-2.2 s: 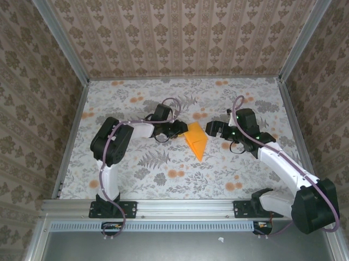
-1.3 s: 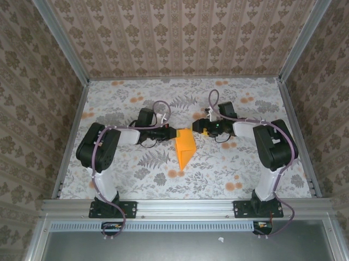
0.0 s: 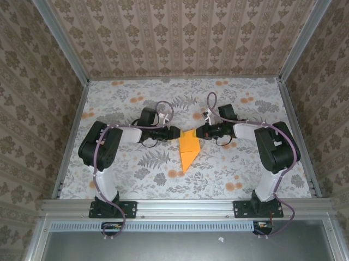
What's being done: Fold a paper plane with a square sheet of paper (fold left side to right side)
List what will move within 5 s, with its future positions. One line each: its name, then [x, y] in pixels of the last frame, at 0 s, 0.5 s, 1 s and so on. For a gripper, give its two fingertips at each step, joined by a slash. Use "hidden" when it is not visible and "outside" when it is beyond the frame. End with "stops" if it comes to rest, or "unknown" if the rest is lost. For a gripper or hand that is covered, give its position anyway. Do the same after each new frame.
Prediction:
orange folded paper: [189, 148] [190, 147] [190, 147] [189, 147] [189, 146] [188, 146] [186, 142] [188, 138] [189, 137] stops
robot's left gripper: [178, 137]/[182, 135] [170, 132]/[182, 136] [182, 151]/[194, 159] [182, 154]/[191, 160] [185, 156]/[188, 158] [187, 158]/[187, 158] [185, 154]/[185, 154] [189, 146]/[189, 146] [191, 147]/[191, 147] stops
robot's right gripper: [193, 135]/[193, 136] [195, 135]/[195, 135] [195, 136]/[195, 136] [195, 135]/[195, 136] [195, 136]/[195, 136] [194, 134]/[198, 136] [208, 124]/[219, 130] [201, 136]/[210, 140] [195, 138]/[203, 142] [192, 135]/[198, 138] [191, 135]/[196, 138]

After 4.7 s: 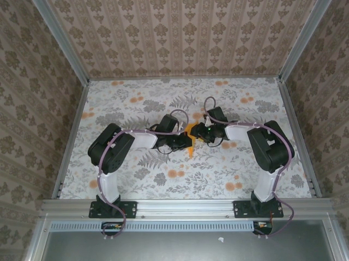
robot's left gripper: [192, 146]/[192, 146] [190, 147]/[193, 145] [184, 141]/[188, 138] [187, 141]/[190, 139] [189, 140]/[189, 140] [188, 139]/[188, 139] stops
robot's right gripper: [191, 134]/[197, 138] [191, 135]/[196, 138] [191, 135]/[196, 138] [191, 135]/[196, 138] [191, 135]/[197, 138] [193, 132]/[200, 136] [191, 128]/[198, 132] stops

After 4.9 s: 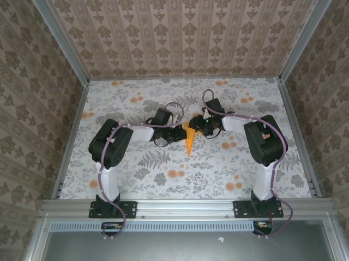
robot's left gripper: [187, 137]/[187, 137] [187, 138]/[187, 138] [187, 137]/[187, 137] [186, 138]/[186, 138] [186, 138]/[186, 138] [186, 138]/[186, 138] [186, 138]/[186, 138] [186, 138]/[186, 138] [186, 131]/[188, 131] [191, 140]/[193, 140] [190, 145]/[192, 144]

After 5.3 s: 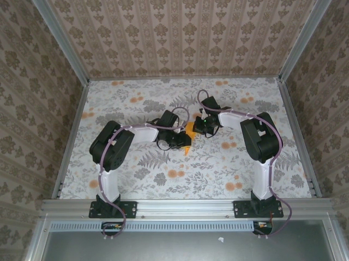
robot's right gripper: [195, 132]/[195, 132] [195, 132]/[195, 132] [196, 126]/[196, 126] [189, 137]/[189, 137] [191, 140]/[191, 140] [191, 139]/[191, 139] [196, 134]/[196, 134] [201, 125]/[201, 125] [207, 117]/[207, 117] [201, 123]/[201, 123] [194, 137]/[194, 137]

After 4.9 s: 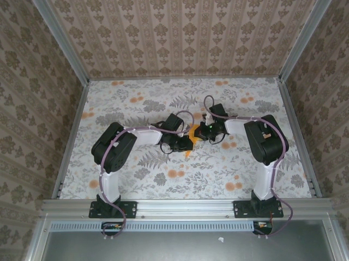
robot's left gripper: [190, 150]/[192, 150] [191, 149]/[193, 148] [190, 155]/[192, 154] [189, 155]/[191, 155] [184, 157]/[188, 156] stops

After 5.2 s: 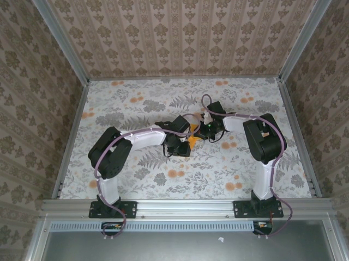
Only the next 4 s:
robot's left gripper: [184, 155]/[187, 156] [185, 155]/[187, 155] [185, 156]/[187, 156] [186, 156]/[187, 156] [189, 158]/[189, 158] [185, 156]/[186, 155] [192, 151]/[193, 151] [194, 153]/[195, 153] [192, 156]/[193, 156]

